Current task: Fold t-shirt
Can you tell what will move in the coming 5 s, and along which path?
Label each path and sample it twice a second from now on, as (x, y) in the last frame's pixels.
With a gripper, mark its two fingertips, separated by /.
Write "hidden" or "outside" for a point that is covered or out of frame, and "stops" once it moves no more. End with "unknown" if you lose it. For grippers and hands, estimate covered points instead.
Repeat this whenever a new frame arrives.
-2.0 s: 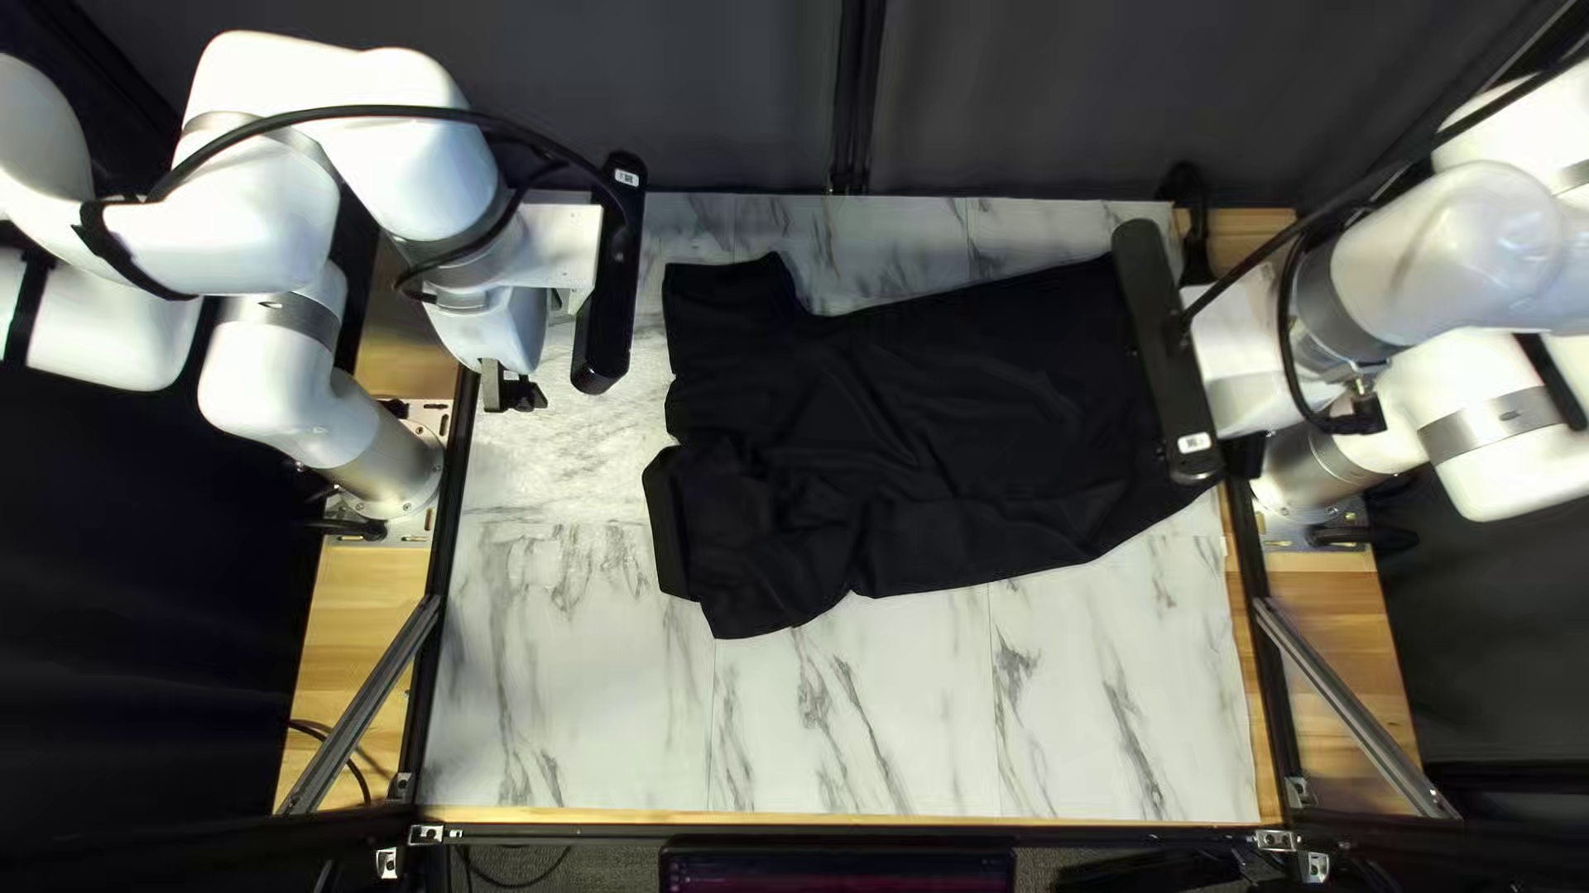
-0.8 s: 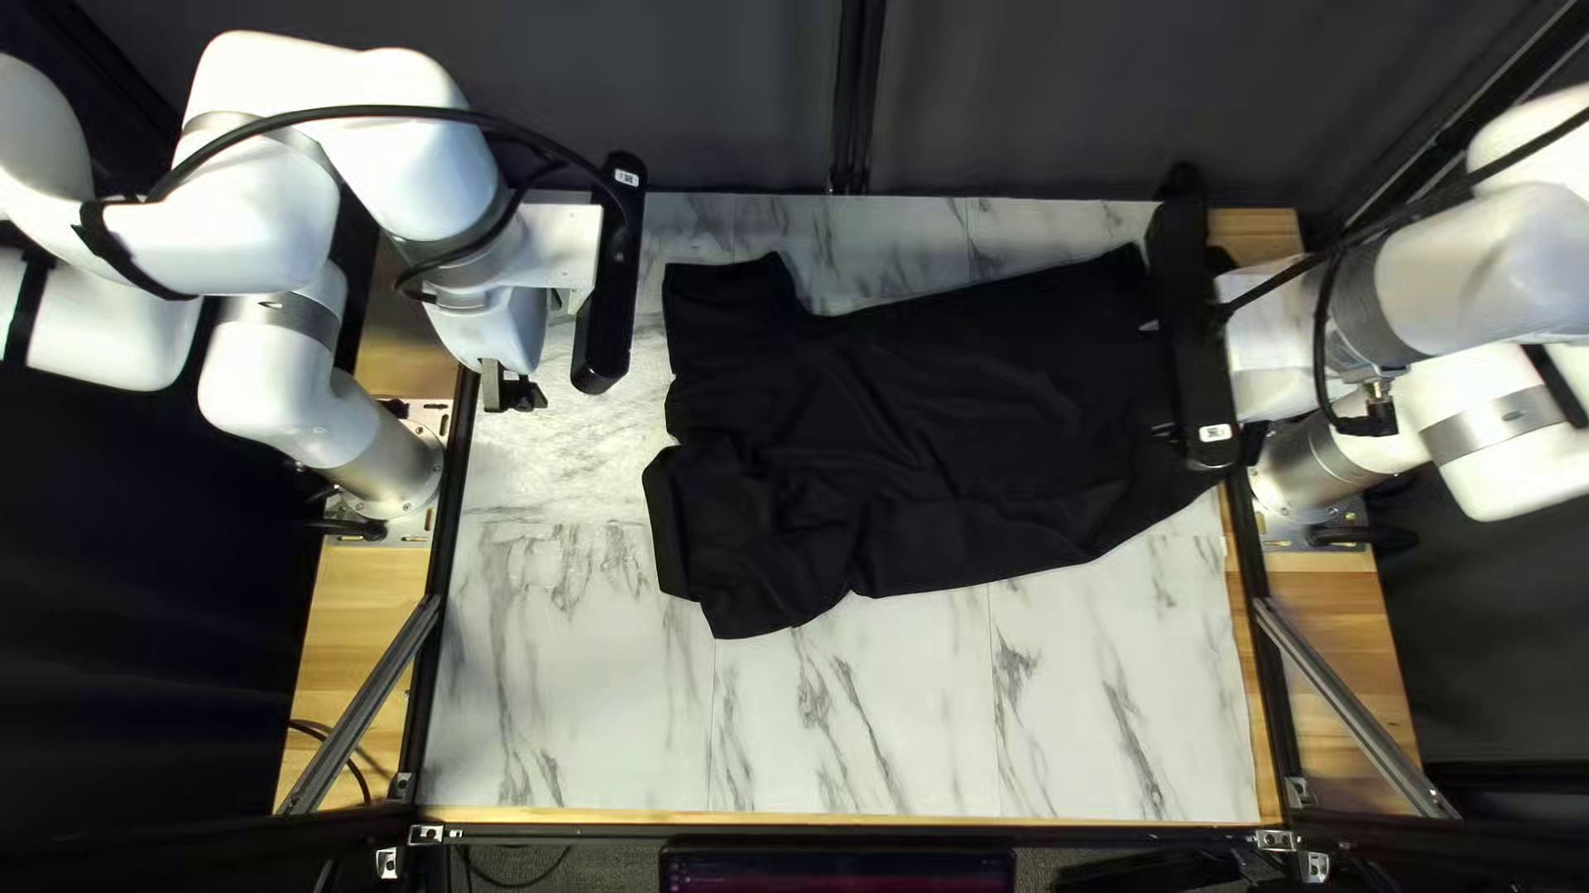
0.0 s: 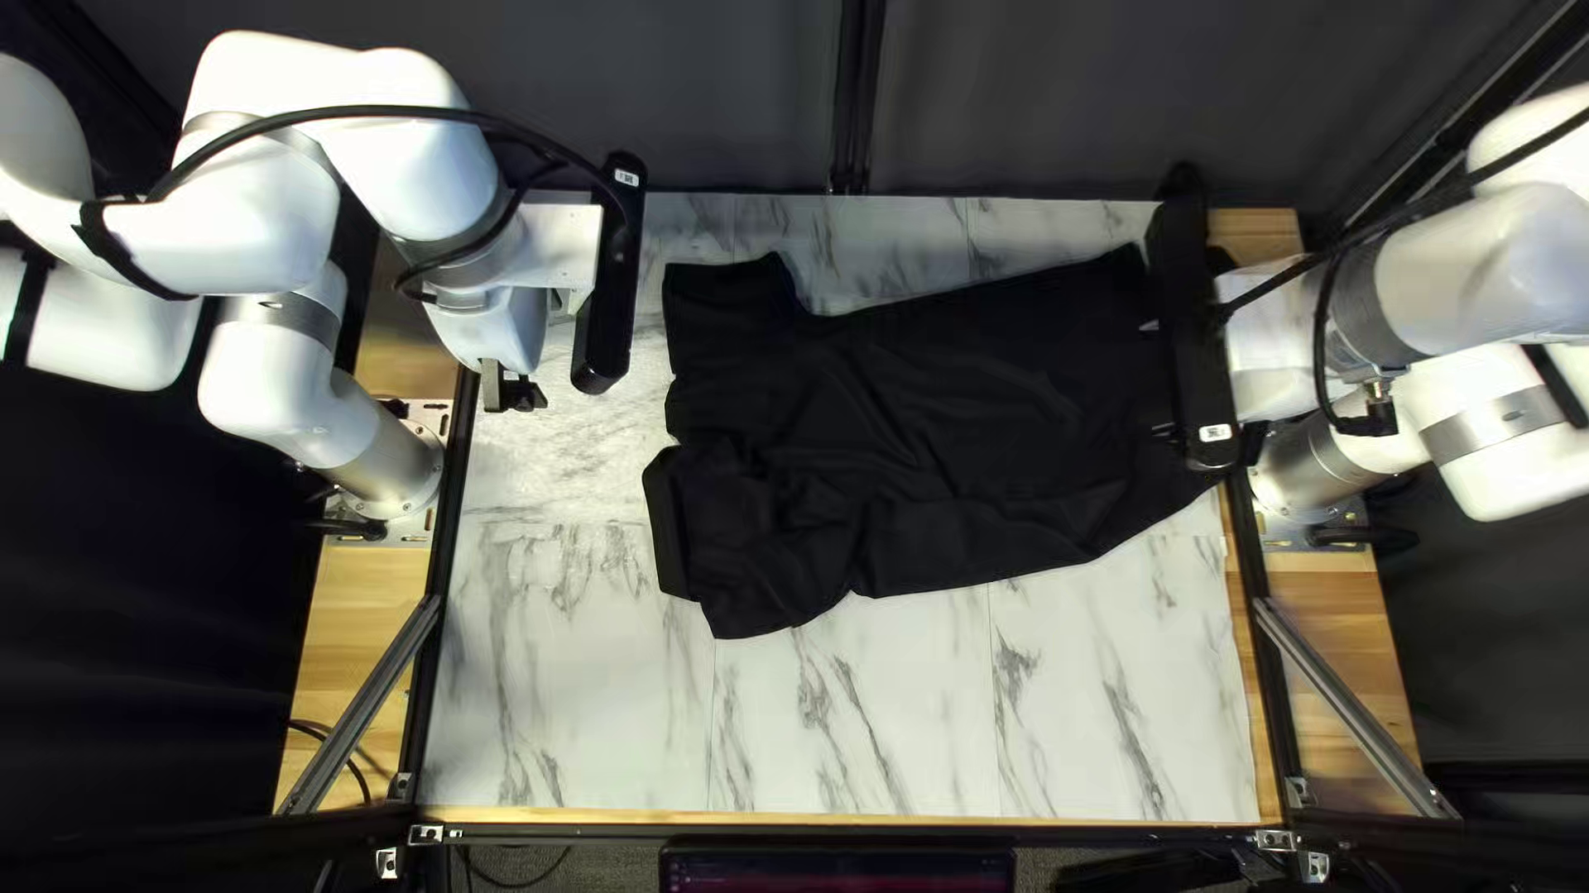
black t-shirt: (911, 434) (911, 434) (911, 434) (911, 434) (911, 434) (911, 434) (910, 436) (904, 446) (897, 452) stops
left gripper: (494, 409)/(506, 320) (498, 413)/(510, 324) (600, 507)/(607, 414) (700, 601)/(703, 504) (756, 656)/(759, 567) (774, 638)/(776, 587) (753, 629)/(753, 619) (712, 668)/(714, 658) (663, 651)/(665, 640) (610, 601)/(610, 589) (618, 571)/(619, 523)

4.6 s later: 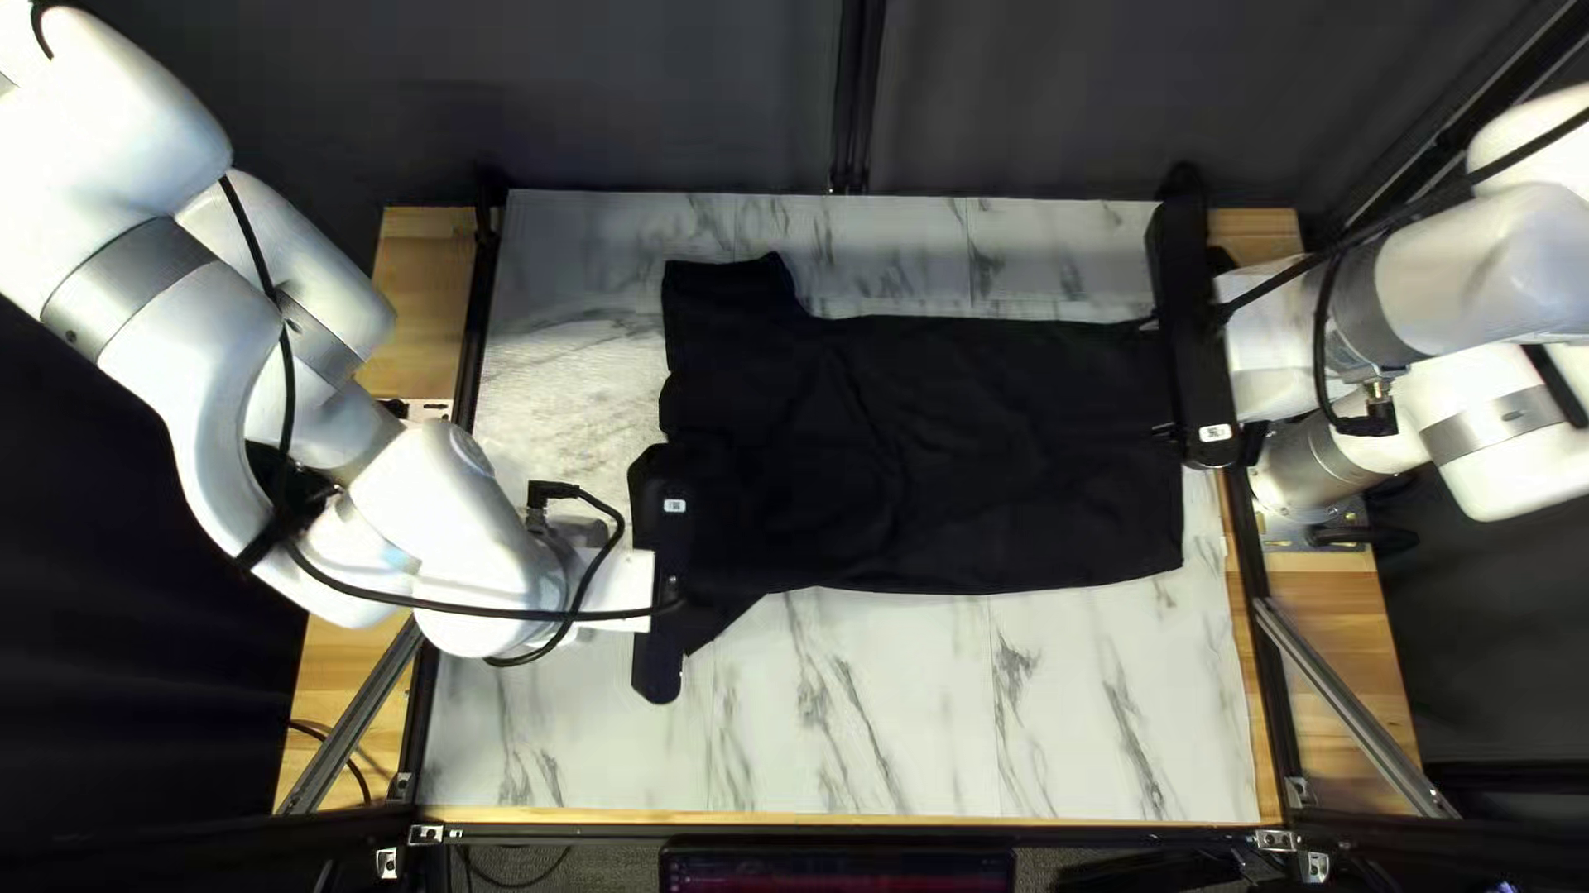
black t-shirt: (889, 456) (886, 458) (884, 459) (884, 459) (884, 459) (873, 448) (864, 440) (858, 436) stops
left gripper: (603, 595)/(603, 583) (620, 567)/(622, 515) (634, 540)/(636, 464) (639, 514)/(639, 464) (644, 489)/(642, 464) (626, 453)/(624, 441) (628, 468)/(625, 439) (641, 505)/(637, 450) (654, 541)/(649, 460) (668, 563)/(668, 477) (674, 574)/(675, 510)

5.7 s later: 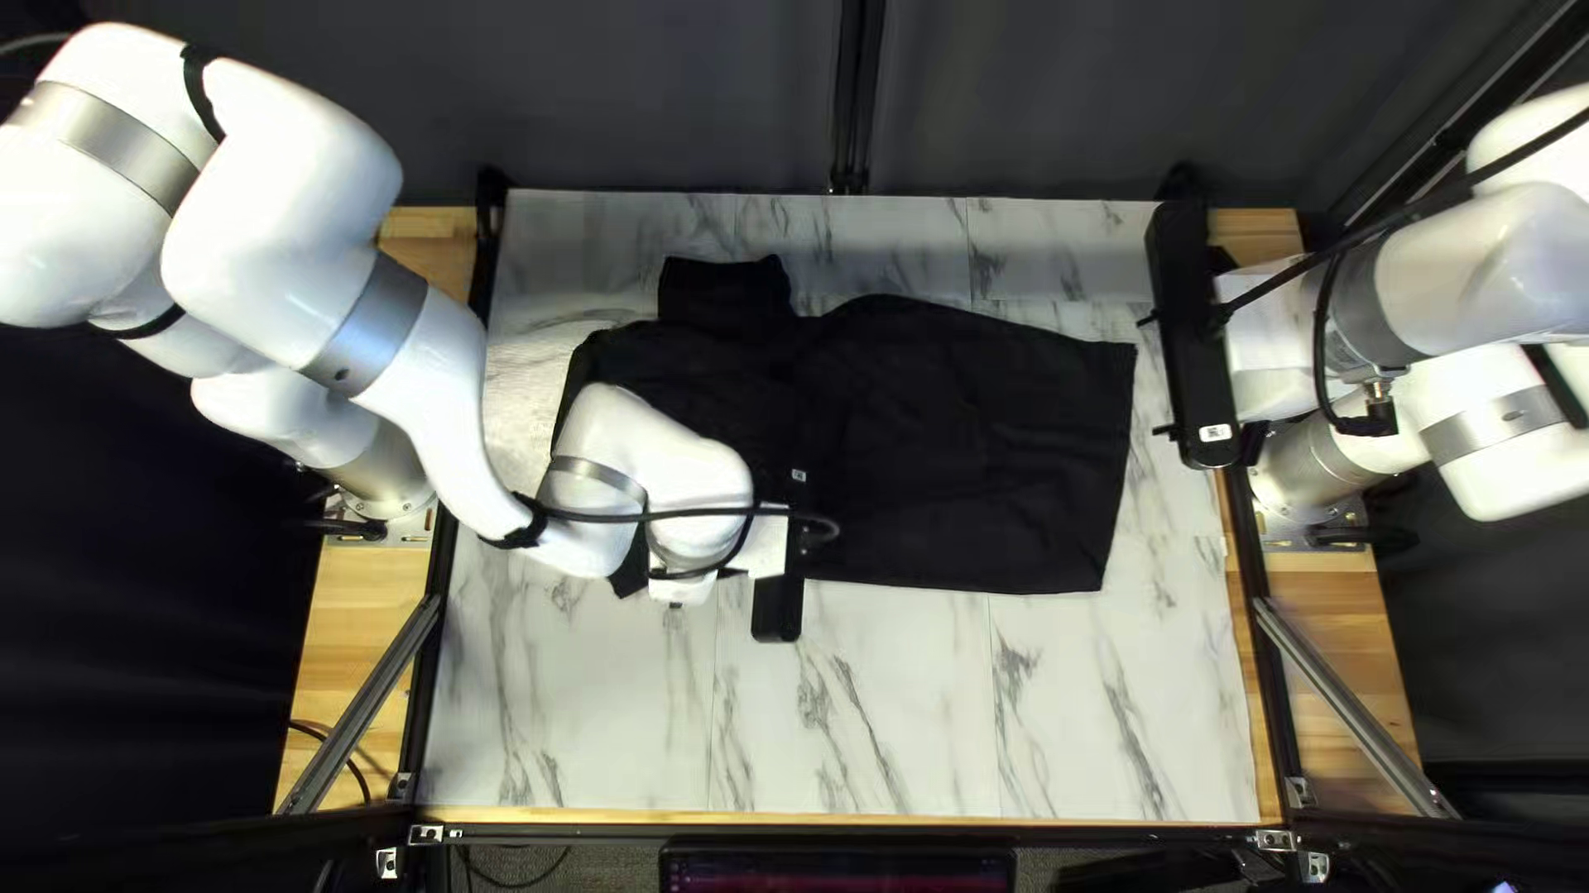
left gripper: (675, 588)/(675, 568) (673, 642)/(675, 549) (765, 635)/(755, 543) (773, 592)/(767, 550) (763, 592)/(759, 556) (736, 626)/(736, 561) (710, 660)/(713, 566) (596, 511)/(603, 418) (534, 439)/(543, 349) (514, 424)/(521, 335) (514, 424)/(521, 335)
right gripper: (1155, 432)/(1137, 325) (1155, 432)/(1137, 325) (1155, 432)/(1137, 325) (1155, 432)/(1137, 325) (1155, 432)/(1137, 325) (1155, 432)/(1137, 325) (1155, 432)/(1137, 325) (1155, 432)/(1137, 325) (1155, 432)/(1137, 325) (1155, 432)/(1137, 325) (1129, 464)/(1109, 364)

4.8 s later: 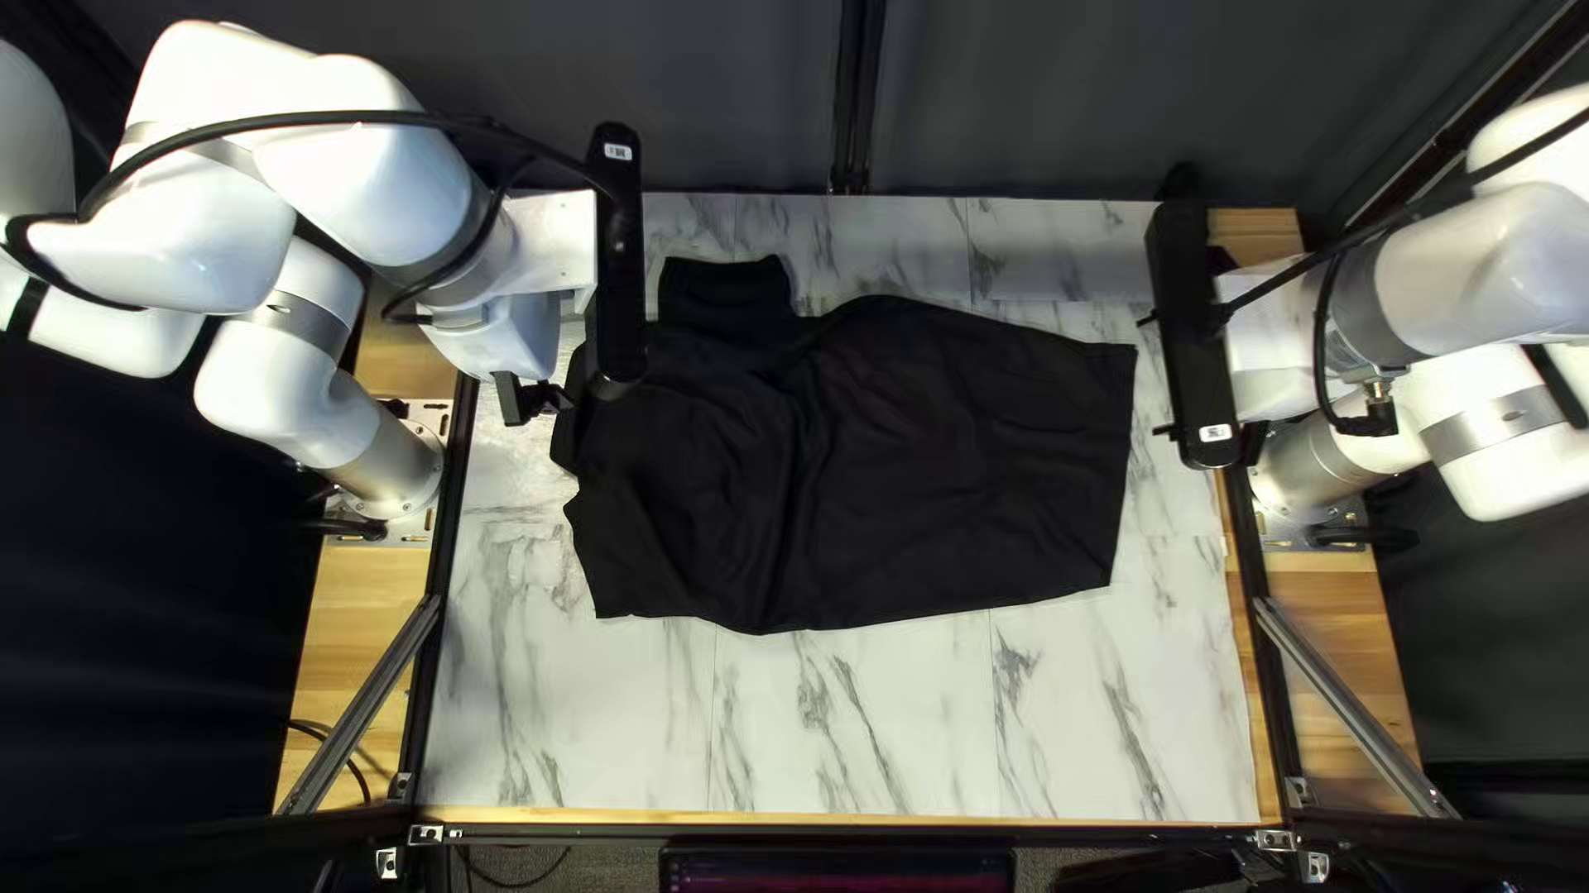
black t-shirt: (837, 454) (837, 454) (837, 454) (837, 454) (837, 454) (837, 454) (838, 455) (839, 456) (845, 463) (860, 479) (866, 486)
right gripper: (1155, 432)/(1137, 325) (1101, 500)/(1079, 406) (1071, 536)/(1048, 448) (1057, 553)/(1037, 474) (1053, 543)/(1042, 500) (1052, 534)/(1050, 524) (1063, 548)/(1061, 538) (1074, 562)/(1071, 552) (1094, 588)/(1092, 578) (1129, 631)/(1127, 621) (1147, 675)/(1137, 625)

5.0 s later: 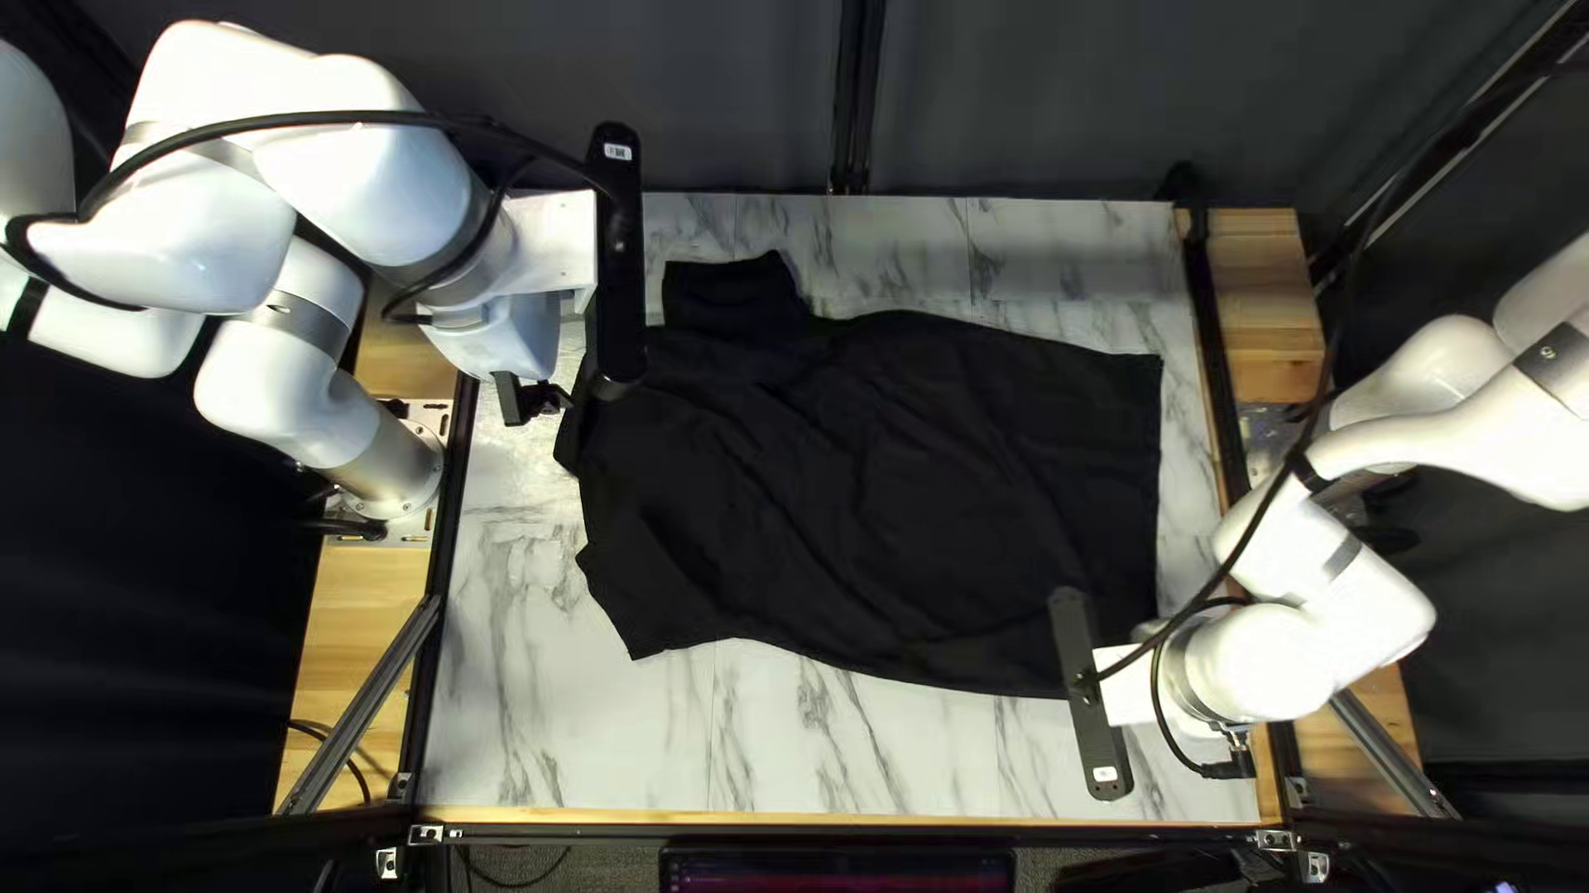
right gripper: (1147, 675)/(1137, 625) (1158, 666)/(1138, 579) (1166, 597)/(1145, 509) (1165, 509)/(1147, 429) (1137, 425)/(1132, 356) (1124, 410)/(1125, 343) (1115, 397)/(1119, 351) (1123, 377)/(1125, 358) (1128, 397)/(1130, 341) (1132, 398)/(1135, 341) (1134, 379)/(1135, 354)

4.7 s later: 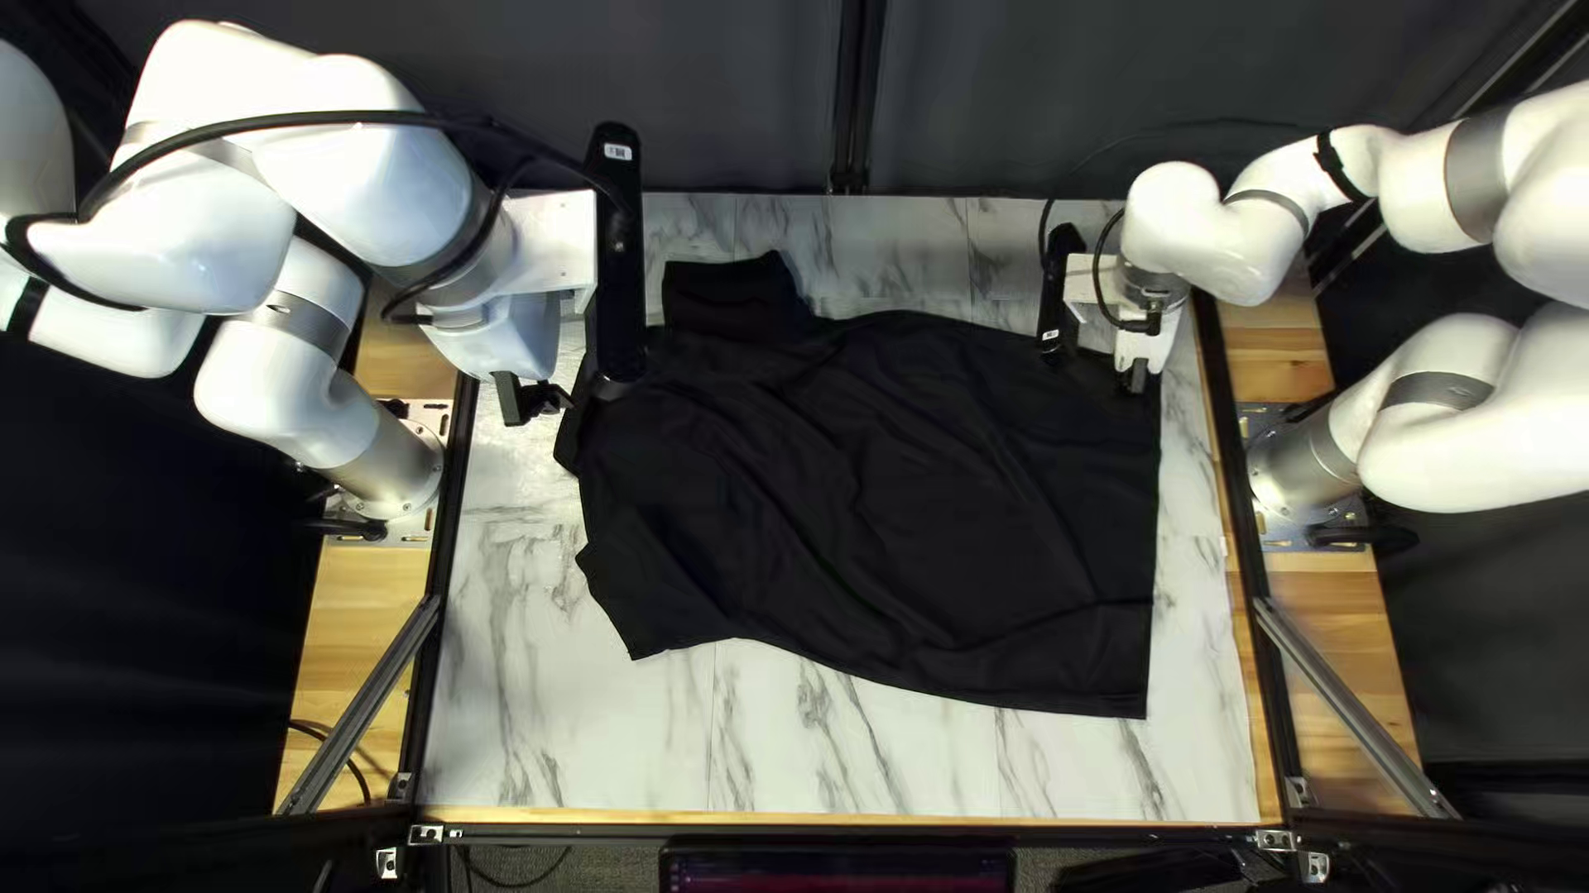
black t-shirt: (869, 491) (869, 491) (869, 491) (869, 491) (869, 491) (869, 491) (871, 485) (871, 469) (873, 451) stops
right gripper: (1132, 397)/(1135, 342) (1135, 370)/(1135, 359) (1134, 380)/(1135, 352) (1133, 389)/(1135, 344) (1139, 401)/(1141, 346) (1142, 382)/(1142, 367) (1147, 354)/(1147, 344) (1149, 308)/(1149, 298) (1145, 260)/(1145, 251) (1141, 284)/(1143, 247) (1154, 444)/(1153, 372)

